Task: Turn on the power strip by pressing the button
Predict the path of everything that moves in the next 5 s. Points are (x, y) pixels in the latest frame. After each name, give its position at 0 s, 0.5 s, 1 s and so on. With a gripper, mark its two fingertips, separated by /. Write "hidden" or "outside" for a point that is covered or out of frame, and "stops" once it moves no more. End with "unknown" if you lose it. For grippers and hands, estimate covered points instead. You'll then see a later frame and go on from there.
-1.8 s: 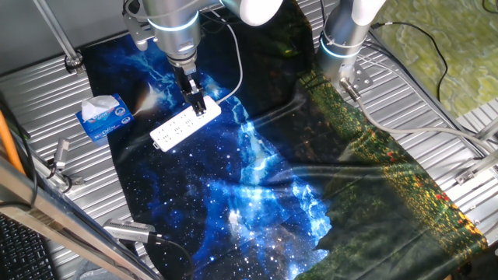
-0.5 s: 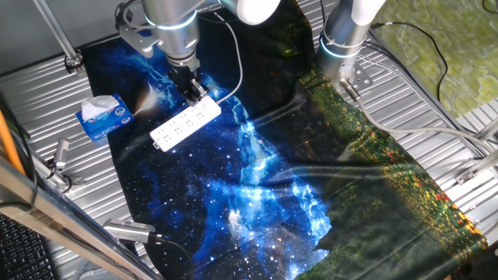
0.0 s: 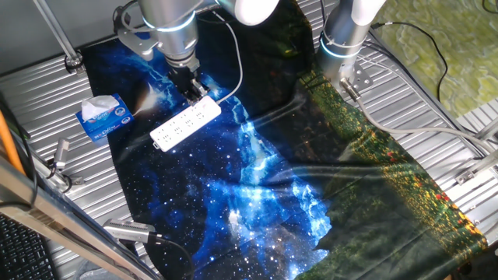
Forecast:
gripper: (194, 103)/(194, 103) (200, 102)/(200, 102) (207, 101)/(207, 101) (210, 100)/(210, 100) (213, 99)/(213, 99) (214, 97)/(214, 97) (216, 95)/(216, 95) (218, 92)/(218, 92) (219, 90)/(219, 91) (221, 90)/(216, 93) (224, 87)/(214, 94)

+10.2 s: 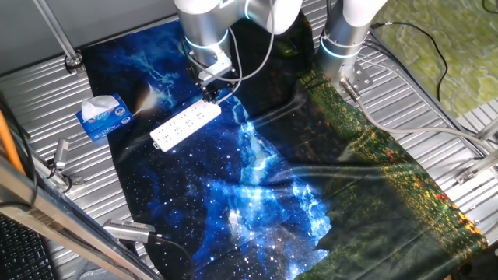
gripper: (230, 92)/(215, 102) (230, 92)/(215, 102) (228, 91)/(213, 101) (226, 92)/(211, 101) (225, 95)/(210, 105) (225, 95)/(211, 104) (224, 96)/(209, 105) (223, 97)/(209, 106) stops

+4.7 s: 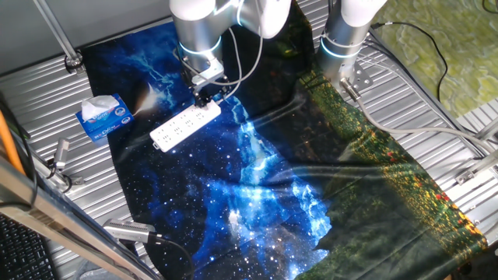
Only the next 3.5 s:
gripper: (222, 100)/(207, 108) (222, 99)/(208, 107) (223, 99)/(208, 107) (226, 96)/(211, 105) (227, 94)/(212, 102) (225, 96)/(216, 100) (222, 97)/(222, 97) (222, 97)/(222, 97)

